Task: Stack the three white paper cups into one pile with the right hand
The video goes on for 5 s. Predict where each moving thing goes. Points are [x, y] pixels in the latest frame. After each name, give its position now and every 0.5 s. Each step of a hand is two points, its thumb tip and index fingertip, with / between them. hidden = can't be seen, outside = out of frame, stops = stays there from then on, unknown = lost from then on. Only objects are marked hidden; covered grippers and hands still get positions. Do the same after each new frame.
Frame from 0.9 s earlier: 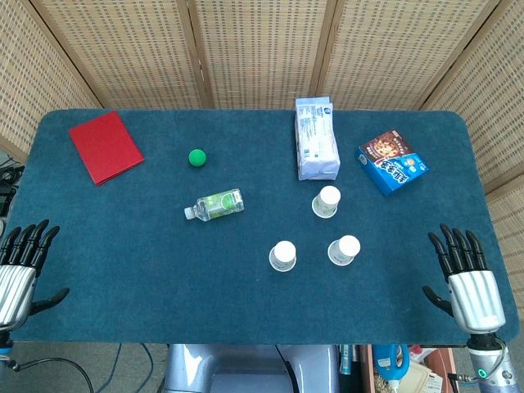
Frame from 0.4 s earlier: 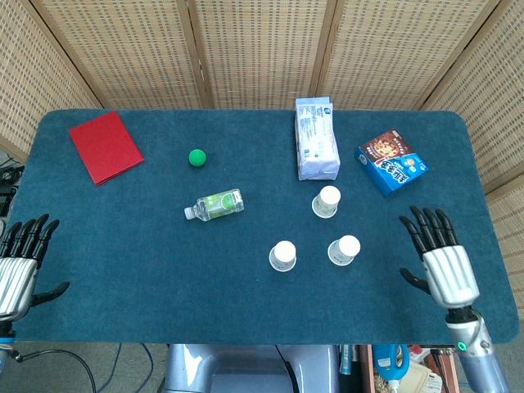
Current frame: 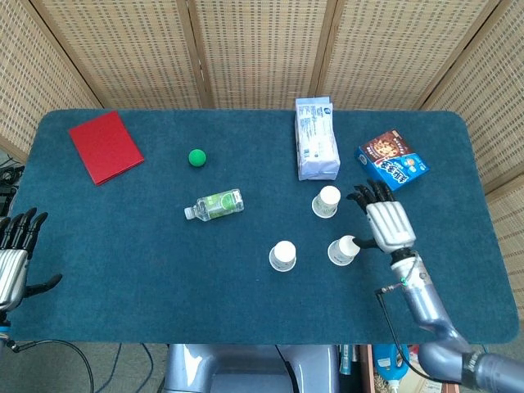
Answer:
white paper cup: [326, 202] [326, 202] [326, 202] [322, 204] [305, 218] [294, 246] [287, 250] [285, 255] stops
left robot hand: [61, 276]/[47, 214] [59, 271]/[44, 210] [61, 269]/[47, 209] [63, 270]/[50, 209] [67, 272]/[56, 211] [70, 273]/[60, 212] stops
right robot hand: [354, 240]/[347, 196] [332, 220]/[324, 180] [332, 213]/[328, 176] [328, 213]/[325, 181] [313, 228]/[309, 198] [305, 258]/[296, 227] [295, 260]/[286, 232] [296, 266]/[280, 232] [322, 253]/[304, 196] [344, 261]/[327, 211] [348, 261]/[336, 223]

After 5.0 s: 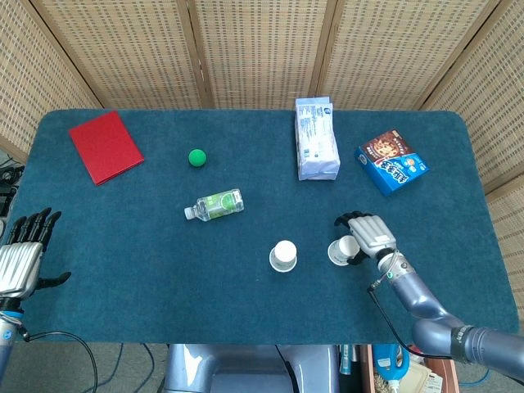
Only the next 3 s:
white paper cup: [344, 251] [346, 250] [335, 250] [303, 257] [287, 251] stops
right robot hand: [348, 261]/[336, 223] [352, 260]/[346, 232] [343, 261]/[335, 234] [312, 269]/[300, 239] [296, 262]/[283, 234] [297, 266]/[275, 223] [314, 257]/[290, 206]

